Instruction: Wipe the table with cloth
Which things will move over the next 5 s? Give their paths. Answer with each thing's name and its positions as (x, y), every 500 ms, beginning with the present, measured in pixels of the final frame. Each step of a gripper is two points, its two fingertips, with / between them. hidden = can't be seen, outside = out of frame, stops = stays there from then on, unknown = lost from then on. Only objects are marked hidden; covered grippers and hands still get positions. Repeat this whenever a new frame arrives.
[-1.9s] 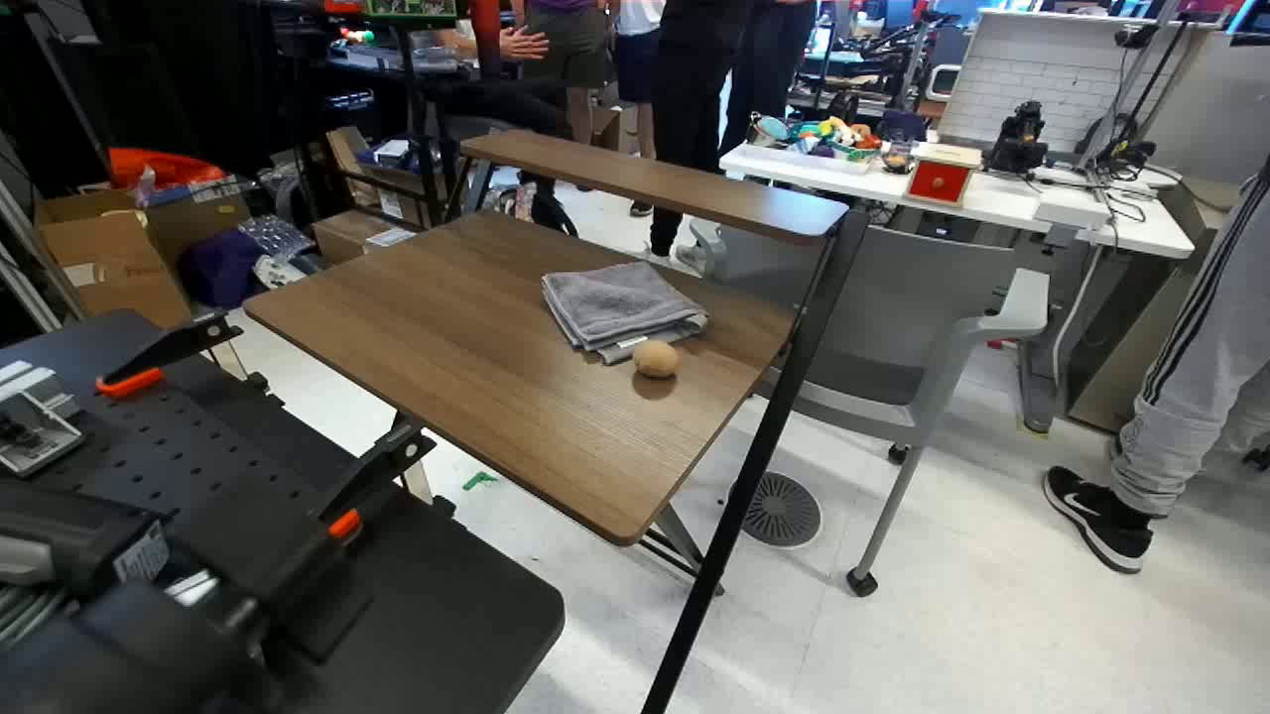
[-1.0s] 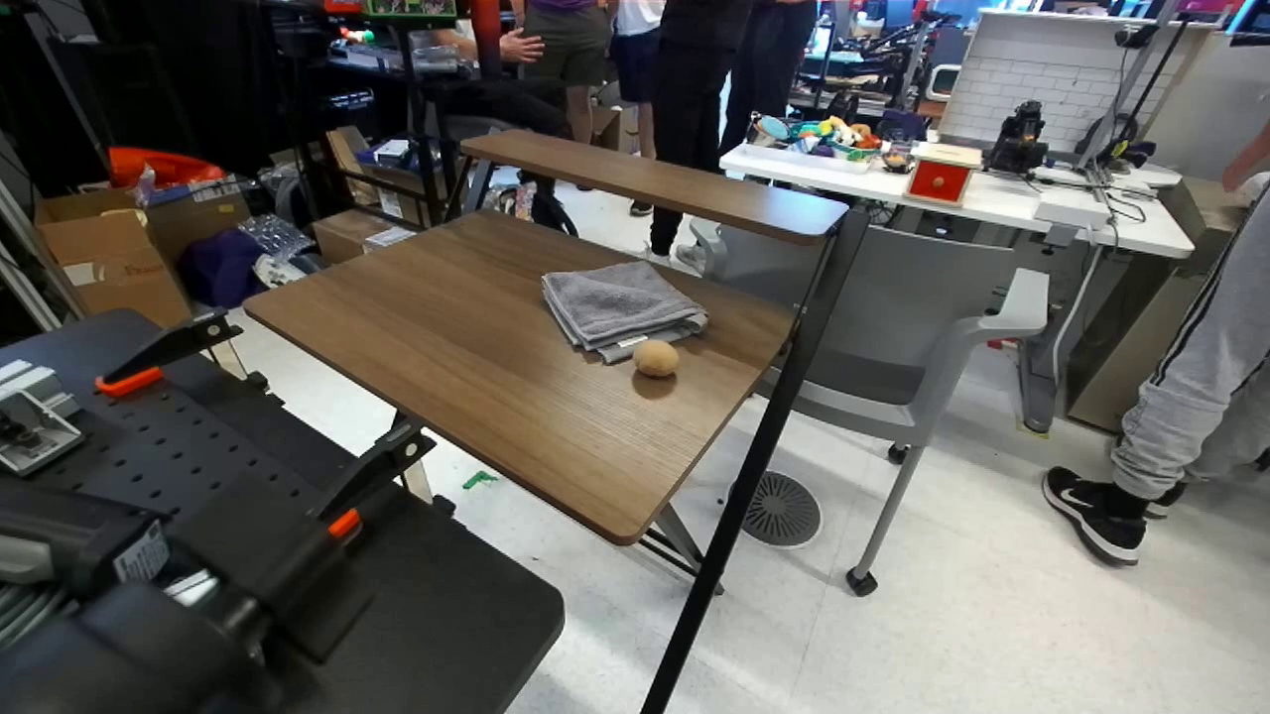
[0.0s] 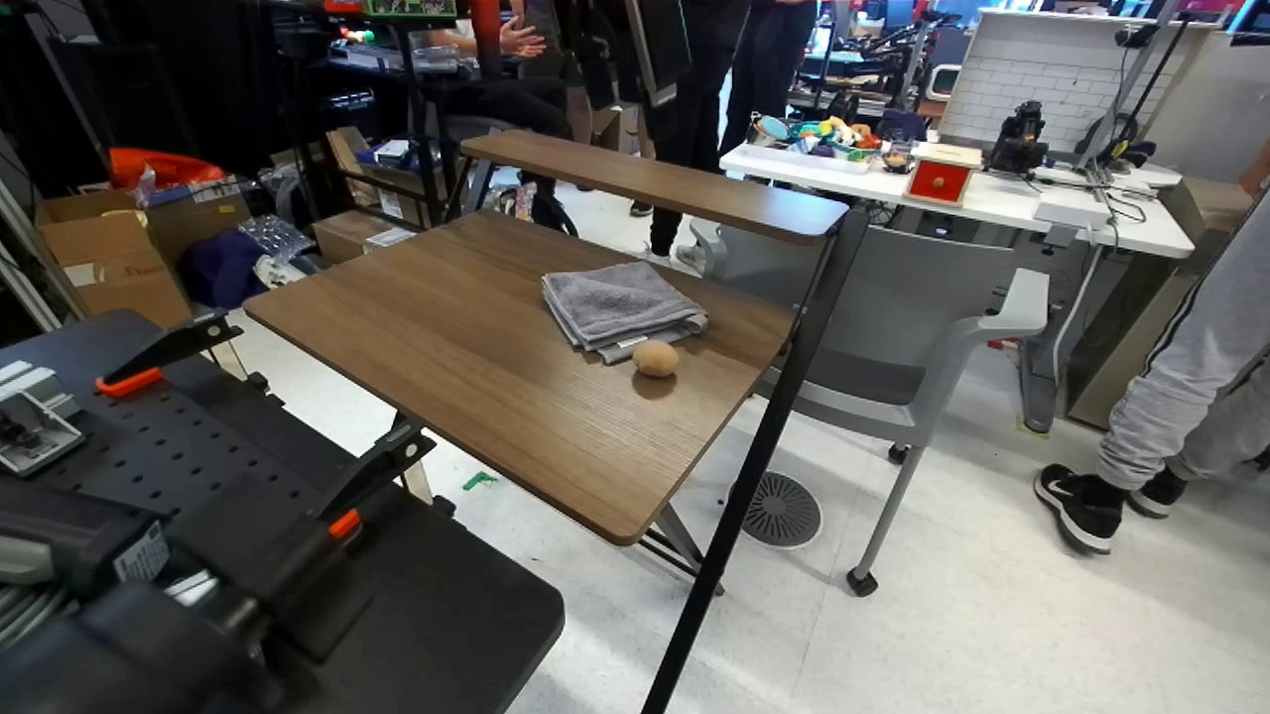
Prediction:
folded gray cloth: (623, 309) (623, 309) (623, 309) (623, 309) (623, 309) (623, 309) (614, 318) (592, 313) (566, 301) (541, 289) (535, 288)
gripper: (662, 134)/(608, 108) (687, 219)/(655, 182) (688, 315)/(662, 273) (683, 313)/(657, 272) (656, 263)/(636, 223) (645, 303)/(632, 265) (632, 327)/(621, 294) (649, 331)/(641, 297) (604, 346)/(601, 314) (560, 328)/(554, 297) (555, 323)/(546, 292)

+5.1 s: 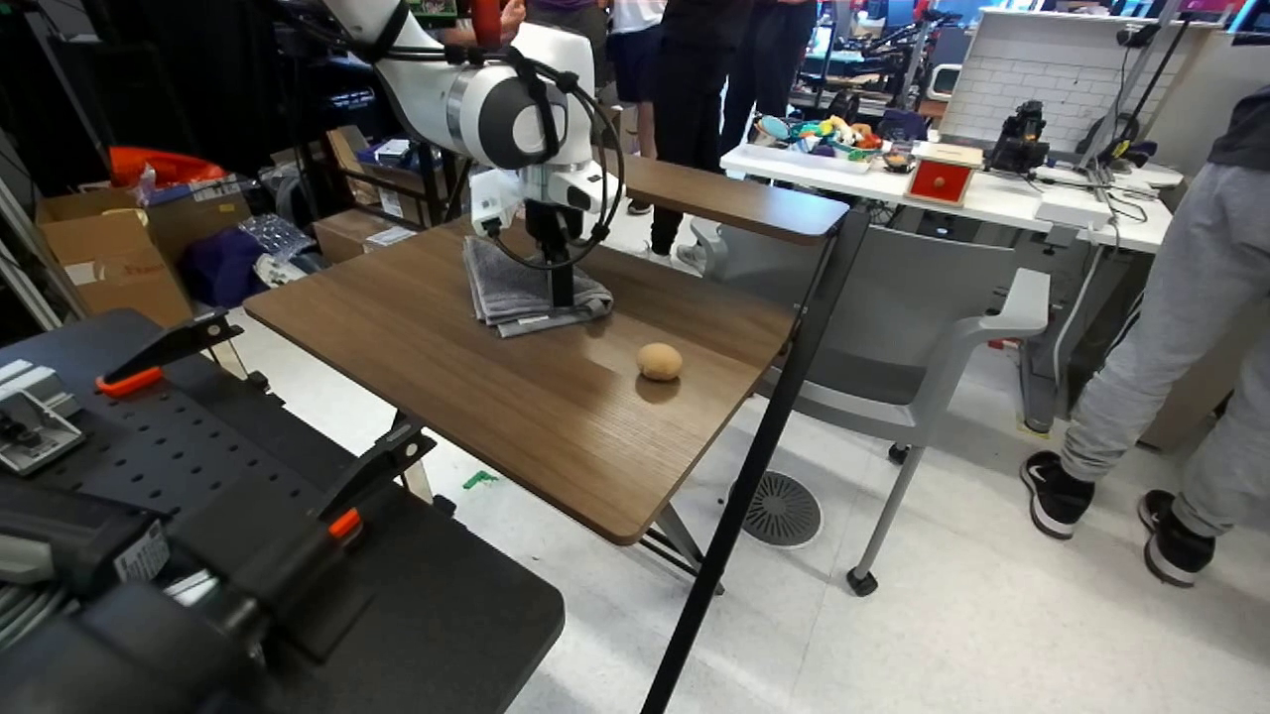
folded gray cloth: (534, 288) (558, 292) (532, 272) (500, 248) (469, 251) (472, 278) (481, 307) (492, 336) (518, 342) (525, 341) (479, 326)
gripper: (559, 321)/(551, 290) (583, 307)/(578, 274) (548, 309)/(548, 276) (514, 281)/(520, 248) (489, 283)/(489, 250) (449, 299)/(437, 267) (438, 332)/(413, 306) (535, 355)/(512, 333) (568, 360)/(547, 336) (562, 362)/(541, 335) (521, 351)/(495, 323)

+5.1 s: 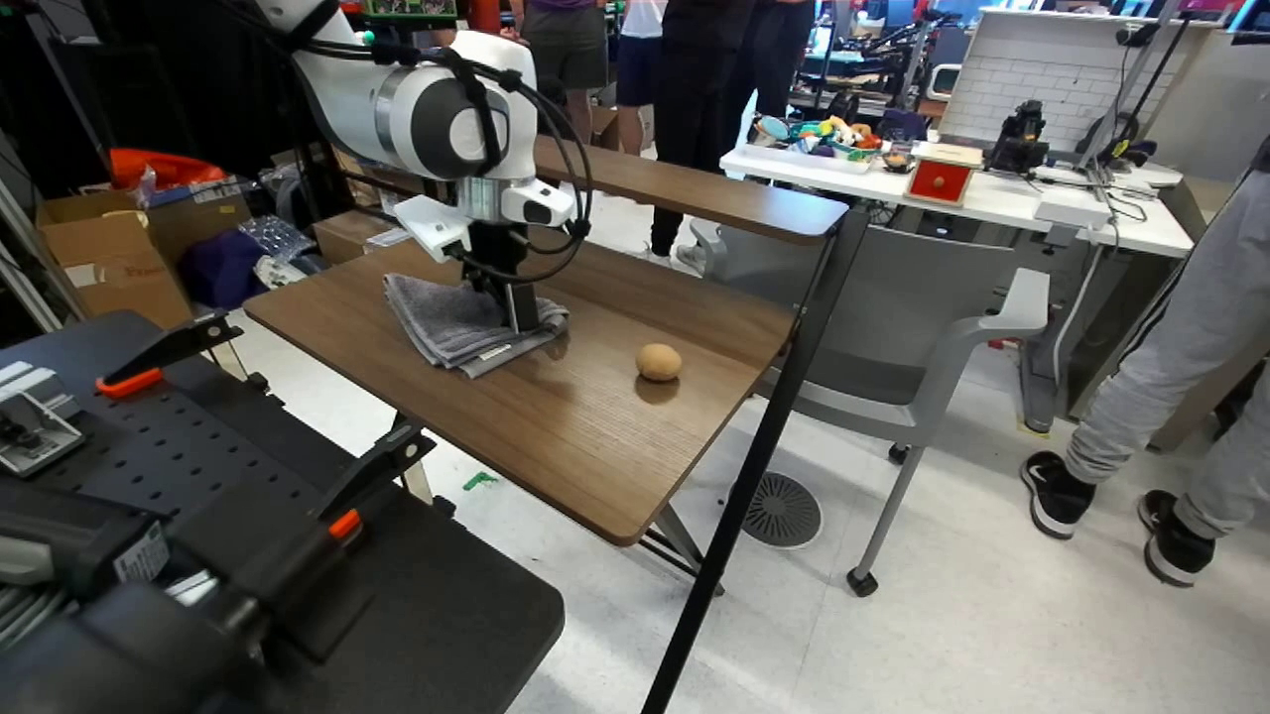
folded gray cloth: (472, 323) (457, 321) (453, 323) (449, 325) (464, 325) (431, 314) (392, 301) (447, 268) (511, 252) (582, 267) (637, 279)
gripper: (513, 349)/(486, 321) (497, 337)/(468, 310) (488, 311)/(457, 284) (471, 325)/(440, 299) (489, 329)/(460, 300) (459, 337)/(427, 309) (415, 328)/(377, 300) (474, 292)/(446, 259) (535, 275)/(515, 238) (628, 294)/(615, 255) (650, 306)/(643, 267)

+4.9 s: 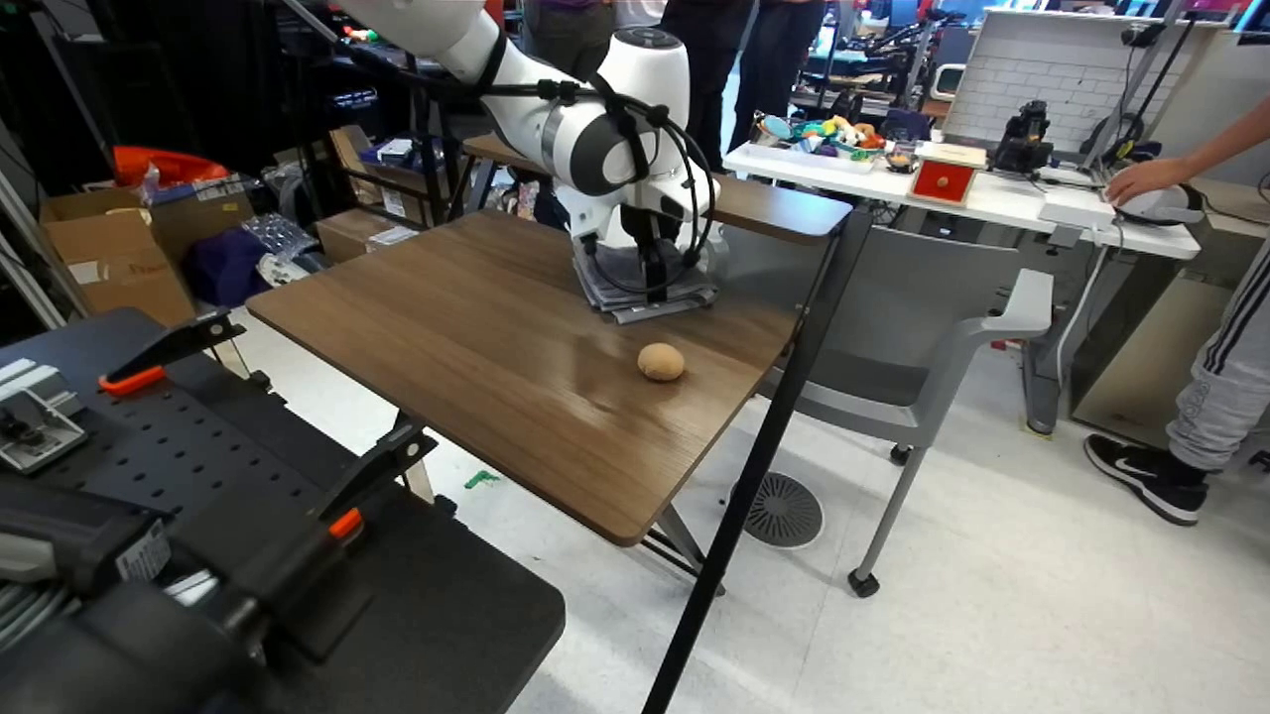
folded gray cloth: (643, 280) (596, 277) (522, 298) (535, 330) (549, 363) (561, 383) (572, 378) (504, 344) (446, 319) (419, 312) (407, 309)
gripper: (651, 306)/(644, 267) (604, 306)/(593, 270) (536, 316)/(518, 287) (529, 335)/(511, 311) (536, 361)/(524, 339) (573, 399)/(570, 385) (583, 393)/(578, 371) (523, 358)/(512, 326) (449, 342)/(426, 308) (425, 283)/(392, 242) (448, 240)/(415, 194)

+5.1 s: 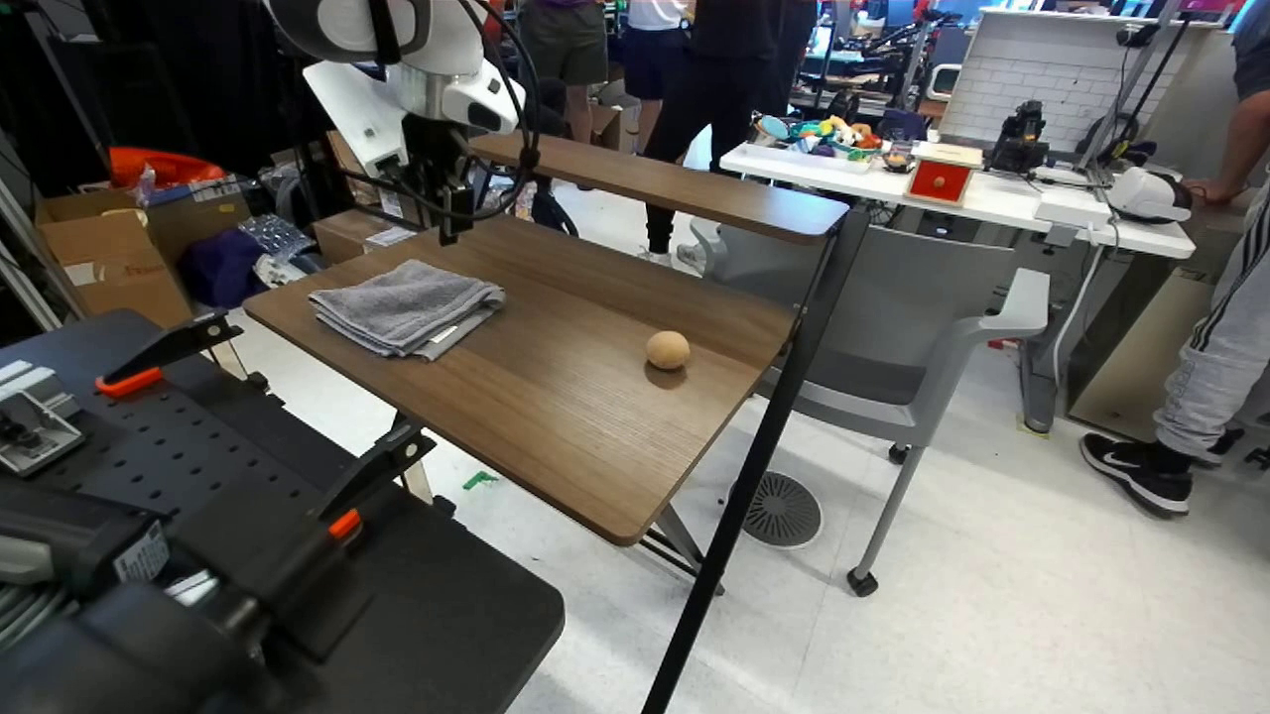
brown egg: (667, 351) (667, 351) (667, 351) (667, 351) (667, 351) (667, 351) (667, 351) (659, 344) (647, 333) (610, 304) (534, 238)
gripper: (449, 241)/(416, 196) (523, 259)/(493, 215) (560, 258)/(531, 215) (606, 293)/(586, 252) (620, 292)/(601, 255) (644, 292)/(626, 254) (684, 333)/(667, 291) (676, 371)/(661, 328) (658, 358)/(651, 336) (609, 320)/(607, 313) (528, 242)/(525, 236)

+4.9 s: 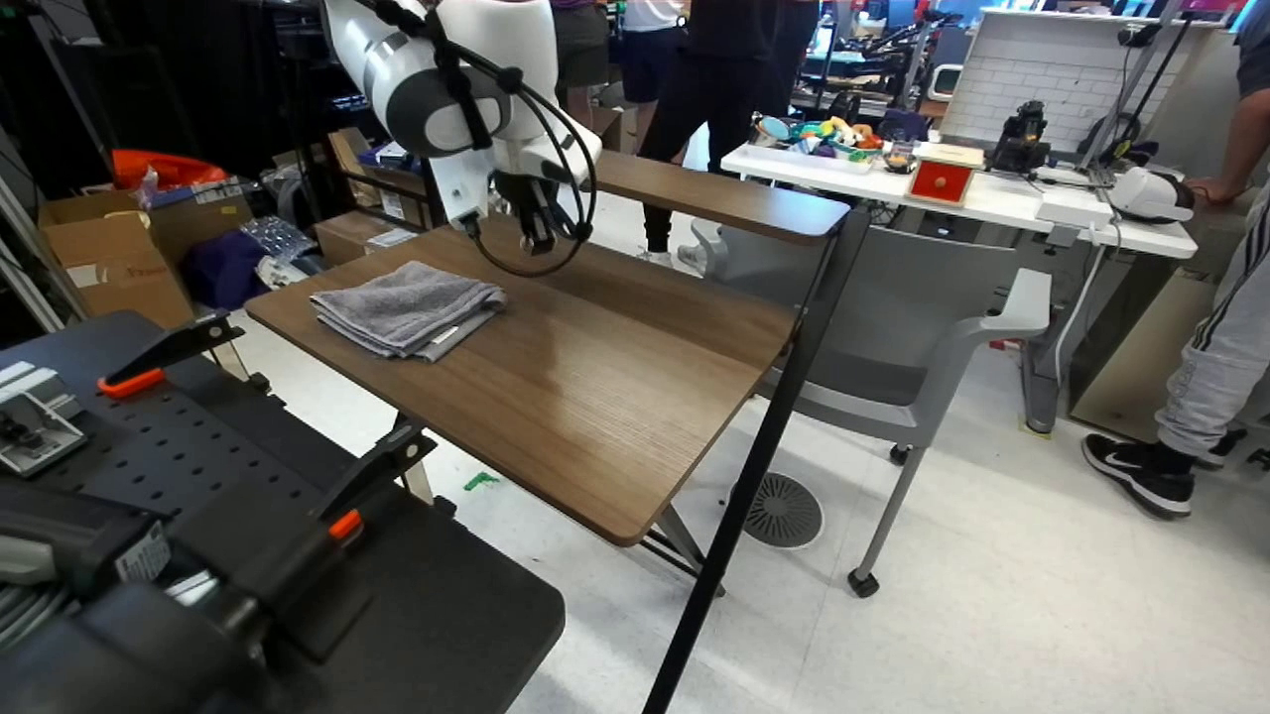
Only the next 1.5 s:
brown egg: (538, 242) (510, 212) (496, 231) (484, 252)
gripper: (536, 253)/(534, 247) (506, 220)/(504, 213) (496, 246)/(490, 233) (474, 247)/(455, 208)

